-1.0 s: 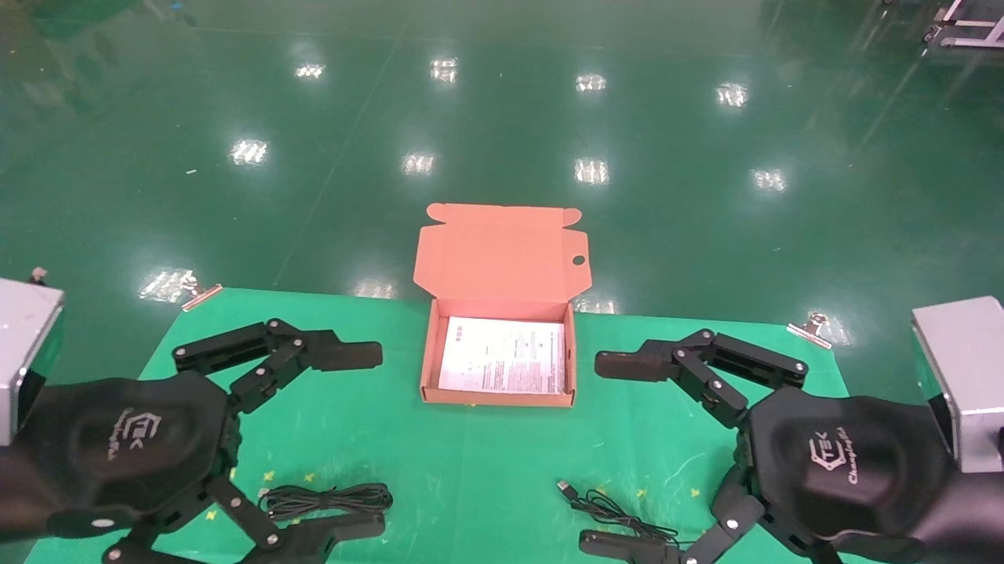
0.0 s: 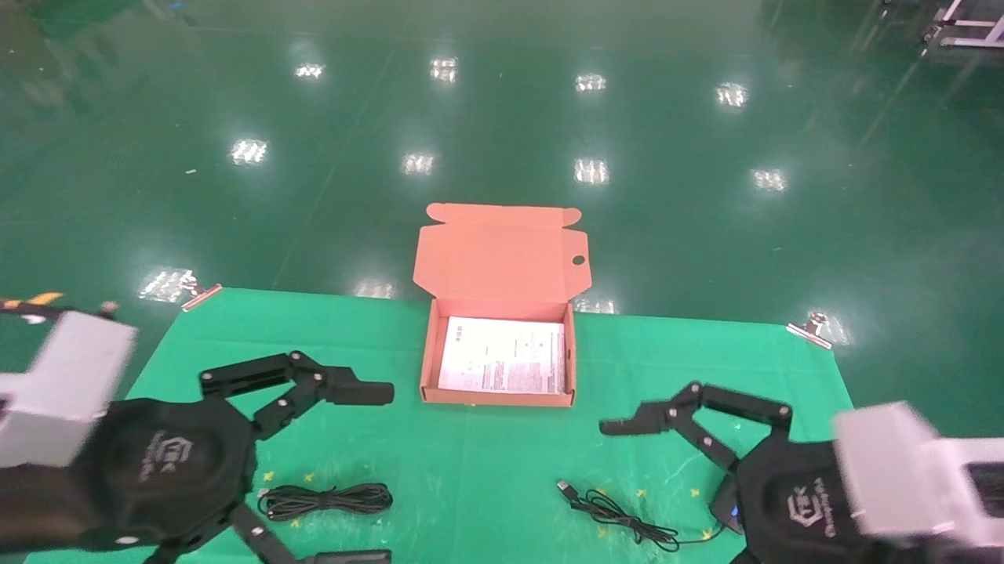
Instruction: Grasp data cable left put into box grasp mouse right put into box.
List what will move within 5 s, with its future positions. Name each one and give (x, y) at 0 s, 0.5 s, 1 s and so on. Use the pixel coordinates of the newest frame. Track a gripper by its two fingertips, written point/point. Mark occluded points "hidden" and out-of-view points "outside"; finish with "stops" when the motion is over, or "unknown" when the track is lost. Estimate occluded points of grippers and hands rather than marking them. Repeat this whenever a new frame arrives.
coiled black data cable: (325, 500) (325, 500) (325, 500) (325, 500) (325, 500) (325, 500) (325, 500) (329, 440) (333, 380) (342, 303) (341, 227)
black wired mouse: (739, 495) (739, 495) (739, 495) (739, 495) (739, 495) (739, 495) (739, 495) (709, 438) (678, 381) (626, 306) (531, 228)
robot's left gripper: (378, 543)/(384, 414) outside/(374, 482) outside/(333, 495) (323, 561)/(328, 493) (315, 546)/(314, 485) (308, 543)/(307, 485) (311, 537)/(311, 491) (315, 525)/(314, 503) (309, 473)/(309, 464) (333, 310)/(333, 302) (341, 238)/(340, 229)
robot's right gripper: outside/(617, 454) outside/(656, 491) outside/(682, 505) outside/(665, 517) outside/(648, 510) outside/(645, 506) outside/(645, 514) (654, 552)/(646, 527) (672, 464)/(671, 458) (612, 231)/(612, 227) (525, 136)/(526, 132)

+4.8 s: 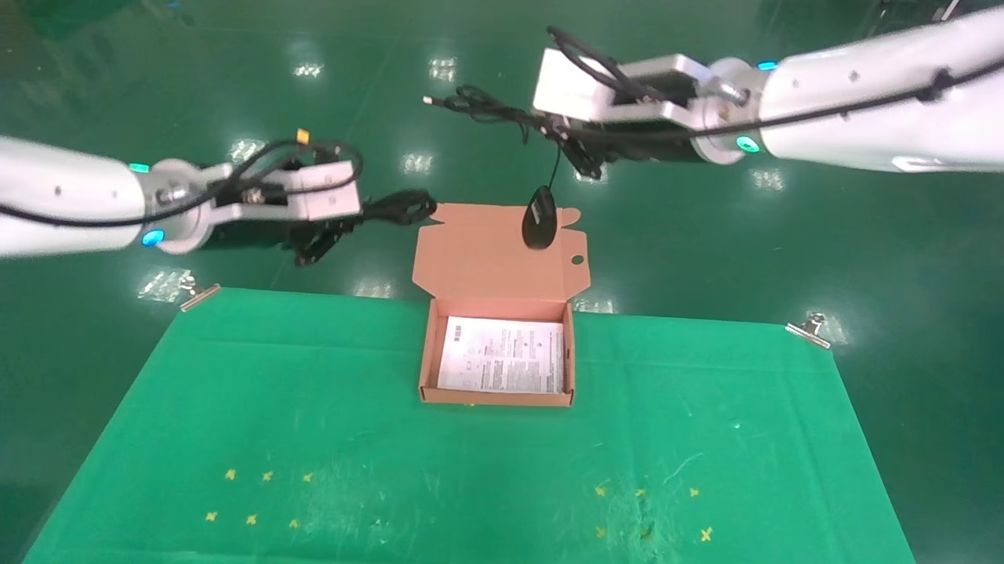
coiled black data cable: (362, 215) (310, 245) (259, 264) (238, 268) (253, 271) (301, 283) (382, 304) (463, 325) (495, 337) (494, 344) (493, 350)
black wired mouse: (540, 218) (517, 244) (491, 290) (482, 349) (483, 374) (486, 376) (492, 378) (498, 379) stops
robot's left gripper: (348, 247)/(347, 238) (299, 255)/(298, 246) (218, 285)/(216, 276) (212, 287)/(210, 279) (216, 289)/(215, 280) (315, 299)/(314, 291) (427, 314)/(427, 307) (475, 332)/(475, 324) (480, 335)/(480, 325) (462, 283)/(459, 259) (454, 285)/(443, 239)
robot's right gripper: (546, 150)/(547, 146) (505, 155)/(505, 151) (466, 229)/(466, 225) (462, 298)/(463, 294) (494, 323)/(495, 320) (519, 311)/(522, 302) (605, 277)/(618, 247) (640, 287)/(663, 235) (642, 292)/(668, 232) (666, 253)/(692, 190) (672, 281)/(696, 218)

